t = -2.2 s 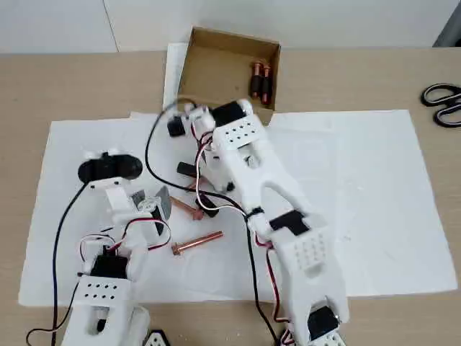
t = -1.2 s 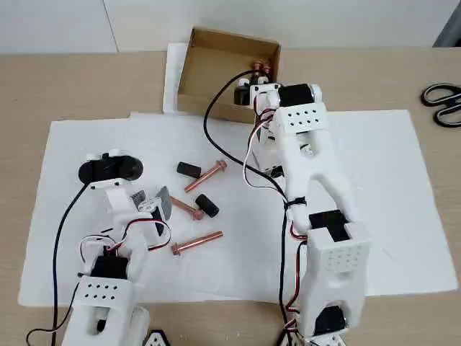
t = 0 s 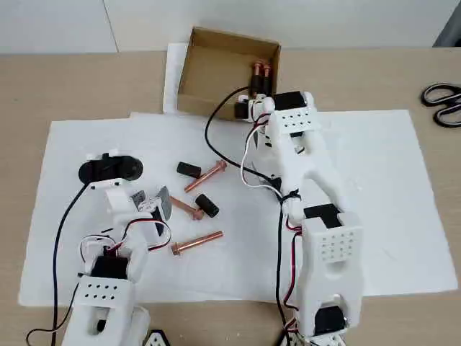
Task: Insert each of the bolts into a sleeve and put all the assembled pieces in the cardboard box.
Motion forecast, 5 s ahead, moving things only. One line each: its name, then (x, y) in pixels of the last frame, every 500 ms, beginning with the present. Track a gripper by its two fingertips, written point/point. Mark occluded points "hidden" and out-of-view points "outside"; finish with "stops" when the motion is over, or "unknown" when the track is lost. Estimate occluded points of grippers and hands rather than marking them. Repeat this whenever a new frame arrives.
left gripper: (143, 190)/(166, 186) (143, 190)/(166, 186) (143, 190)/(166, 186) (146, 188)/(169, 184) (165, 175)/(188, 176) (185, 161)/(206, 168) (197, 156)/(218, 167) (201, 164)/(219, 177) (203, 162)/(221, 173) (205, 160)/(222, 167) (206, 159)/(227, 169)
right gripper: (257, 146)/(256, 174) (254, 150)/(254, 178) (256, 157)/(257, 182) (277, 170)/(279, 185) (293, 164)/(295, 177) (309, 157)/(310, 170) (320, 153)/(321, 166) (322, 153)/(322, 166) (322, 154)/(323, 167) stops

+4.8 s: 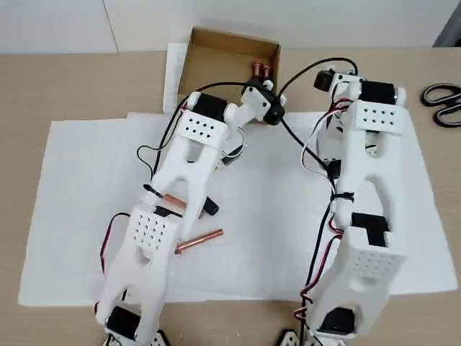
copper bolt: hidden (208, 175) (208, 175) hidden hidden hidden hidden (164, 146) (173, 137) (183, 128) (166, 149)
left gripper: (205, 159)/(221, 167) (207, 160)/(228, 172) (208, 163)/(224, 174) (210, 167)/(220, 174) (214, 160)/(222, 167) (209, 147)/(217, 152) (185, 140)/(195, 144) (161, 134)/(172, 137) (170, 128)/(182, 130) (178, 123)/(192, 123) (158, 146)/(176, 146)
right gripper: (322, 157)/(323, 170) (322, 157)/(323, 170) (322, 157)/(323, 170) (322, 157)/(323, 170) (322, 157)/(323, 170) (323, 157)/(327, 167) (327, 155)/(338, 158) (330, 154)/(349, 149) (308, 157)/(325, 154) (286, 161)/(301, 159) (257, 168)/(271, 165)

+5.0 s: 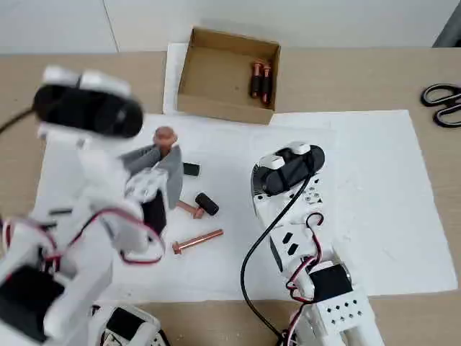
copper bolt: (166, 149) (188, 147) (206, 158) (206, 159) (207, 163) (207, 163) (208, 166) (211, 177) (214, 186) (215, 192) (216, 197)
left gripper: (158, 146)/(176, 146) (181, 143)/(197, 142) (200, 154)/(215, 152) (200, 155)/(216, 153) (200, 158)/(216, 157) (200, 158)/(216, 157) (202, 161)/(218, 160) (204, 175)/(219, 174) (203, 182)/(219, 184) (198, 182)/(217, 190) (193, 182)/(215, 196)
right gripper: (257, 168)/(271, 165) (251, 175)/(264, 171) (225, 189)/(238, 183) (217, 200)/(230, 193) (215, 201)/(228, 195) (211, 204)/(224, 197) stops

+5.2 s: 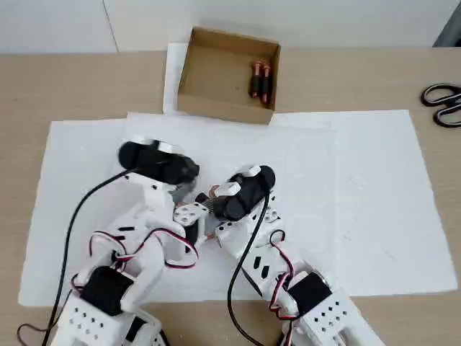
copper bolt: (216, 200) hidden (260, 76) (210, 63) hidden hidden hidden hidden hidden hidden (235, 107)
black sleeve: hidden hidden (259, 80) hidden hidden hidden hidden hidden hidden hidden (229, 106)
left gripper: (191, 182)/(215, 198) (128, 173)/(165, 172) (117, 177)/(153, 175) (120, 183)/(155, 182) (121, 186)/(156, 185) (121, 186)/(156, 185) (121, 186)/(156, 185) (121, 188)/(156, 187) (122, 190)/(156, 189) stops
right gripper: (212, 203)/(225, 196) (257, 171)/(272, 167) (252, 81)/(267, 77) (203, 66)/(216, 63) (192, 74)/(211, 69) (190, 66)/(227, 57) (189, 50)/(227, 42) (190, 80)/(223, 71) (194, 112)/(222, 103) (236, 128)/(261, 123) (272, 127)/(295, 127)

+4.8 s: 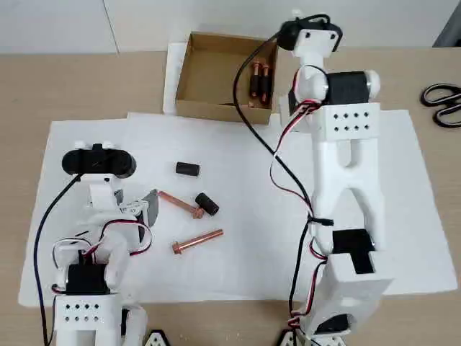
black sleeve: (207, 205) (207, 205) (207, 205) (207, 205) (206, 205) (204, 207) (208, 204) (227, 191) (260, 176) (290, 168) (292, 168)
left gripper: (122, 190)/(156, 189) (123, 195)/(158, 193) (105, 196)/(139, 191) (86, 197)/(120, 189) (66, 202)/(100, 190) (45, 212)/(77, 195) (45, 212)/(77, 195) (58, 204)/(91, 191) (92, 188)/(127, 184) (129, 185)/(163, 187) (150, 193)/(181, 198)
right gripper: (285, 115)/(310, 115) (253, 143)/(274, 146) (225, 156)/(246, 167) (197, 170)/(218, 189) (182, 181)/(201, 204) (184, 190)/(200, 210) (197, 197)/(207, 210) (217, 185)/(225, 197) (250, 169)/(255, 181) (281, 159)/(284, 172) (283, 159)/(286, 172)

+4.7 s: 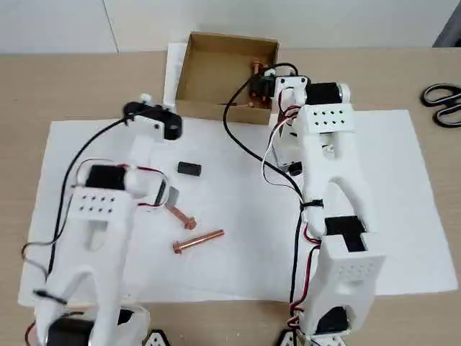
copper bolt: (176, 212) (176, 212) (176, 212) (177, 211) (186, 206) (194, 201) stops
black sleeve: (292, 168) (292, 168) (292, 168) (292, 168) (292, 170) (292, 172) (297, 172) (302, 172) (310, 171) (318, 171) (318, 171)
left gripper: (144, 187)/(177, 192) (154, 197)/(184, 203) (162, 205)/(189, 212) (167, 207)/(190, 214) (175, 202)/(195, 208) (184, 197)/(201, 203) (175, 187)/(185, 199) (167, 177)/(169, 195) (170, 183)/(169, 204) (176, 194)/(173, 214) (181, 199)/(177, 219)
right gripper: (283, 159)/(286, 172) (283, 159)/(286, 172) (283, 159)/(286, 172) (283, 160)/(286, 173) (283, 161)/(286, 174) (283, 163)/(286, 176) (288, 163)/(290, 176) (292, 162)/(294, 175) (301, 162)/(303, 175) (308, 161)/(310, 174) (308, 161)/(310, 174)

